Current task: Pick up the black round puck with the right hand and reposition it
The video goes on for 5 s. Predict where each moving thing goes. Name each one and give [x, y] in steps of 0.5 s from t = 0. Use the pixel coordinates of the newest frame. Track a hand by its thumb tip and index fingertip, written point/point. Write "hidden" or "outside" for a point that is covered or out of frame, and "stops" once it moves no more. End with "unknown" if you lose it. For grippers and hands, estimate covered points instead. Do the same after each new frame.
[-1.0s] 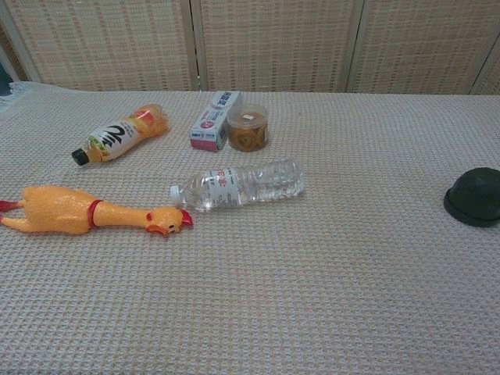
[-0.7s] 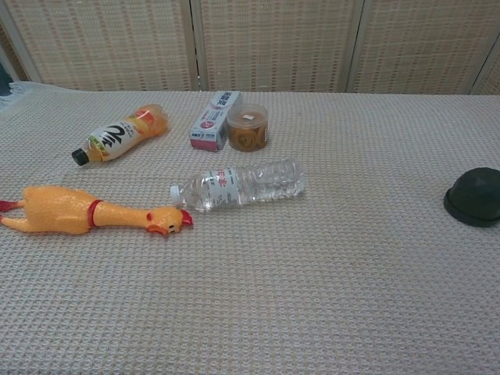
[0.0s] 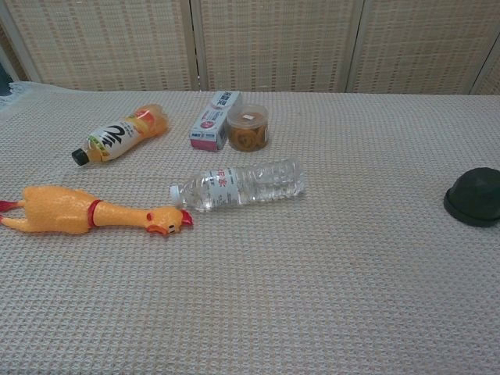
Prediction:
black dome-shaped dice cup: [477, 194] [477, 194] [477, 194] [479, 195] [478, 193] [478, 166] [486, 112] [498, 85] [494, 79] [492, 80] [498, 107]
black round dice cup base: [474, 205] [474, 205] [474, 205] [475, 206] [474, 204] [473, 177] [482, 120] [494, 90] [487, 85] [483, 86] [498, 114]
right robot hand: outside [498, 202]/[459, 149] [497, 208]/[441, 165] [495, 205]/[449, 176] [494, 206]/[453, 180] [495, 177]/[457, 152] [497, 122]/[469, 92] [498, 94]/[484, 59] [498, 88]/[478, 50] [498, 88]/[472, 51] outside

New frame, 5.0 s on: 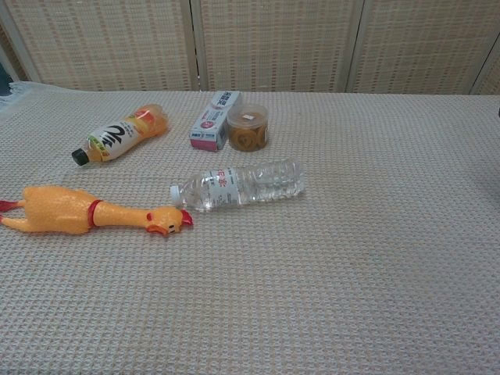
black dome-shaped dice cup: [498, 107] [498, 104] [493, 177] [488, 188] [493, 201] [494, 201] [493, 201] [494, 192] [472, 183] [444, 226] [448, 228]
black round dice cup base: [498, 114] [498, 109] [489, 188] [485, 199] [490, 212] stops
right robot hand: outside [498, 113]/[493, 80] [498, 190]/[472, 164] [498, 203]/[466, 176] [498, 212]/[469, 191] [498, 210]/[466, 179] [498, 203]/[472, 181] [498, 190]/[479, 169] [498, 180]/[462, 159] [475, 229]/[427, 203] [457, 210]/[418, 132]

